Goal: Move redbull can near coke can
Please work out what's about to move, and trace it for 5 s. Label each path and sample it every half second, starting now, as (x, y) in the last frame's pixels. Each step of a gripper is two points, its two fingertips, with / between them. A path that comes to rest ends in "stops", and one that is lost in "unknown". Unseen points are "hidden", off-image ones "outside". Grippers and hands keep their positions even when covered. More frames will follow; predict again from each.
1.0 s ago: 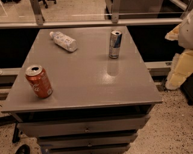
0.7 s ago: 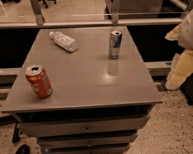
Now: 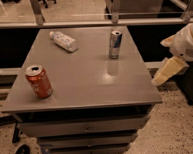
Red Bull can: (115, 44) (115, 44) (115, 44) (115, 44) (116, 44) (117, 44) (118, 43) (117, 40) (117, 37) (114, 37) (106, 38)
robot gripper with yellow fingers: (153, 83)/(161, 43) (138, 68)/(153, 38) (123, 53)/(143, 30) (112, 51)/(130, 33) (109, 49)/(123, 35) (108, 48)/(119, 37) (108, 46)/(115, 39) (107, 43)/(115, 36) (107, 40)/(115, 32) (104, 41)/(112, 33) (96, 42)/(103, 33)

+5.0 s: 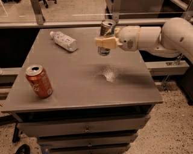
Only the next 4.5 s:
Red Bull can: (106, 38) (85, 48) (68, 64) (64, 70) (62, 74) (62, 76) (62, 79) (62, 80) stops
robot gripper with yellow fingers: (96, 42)/(103, 33) (74, 54)/(80, 44) (56, 70)/(59, 60) (53, 78)/(55, 67) (51, 83)/(53, 72) (51, 85)/(54, 73) (51, 87)/(55, 74) (52, 91)/(57, 73) (57, 98)/(62, 65) (79, 82)/(84, 46)

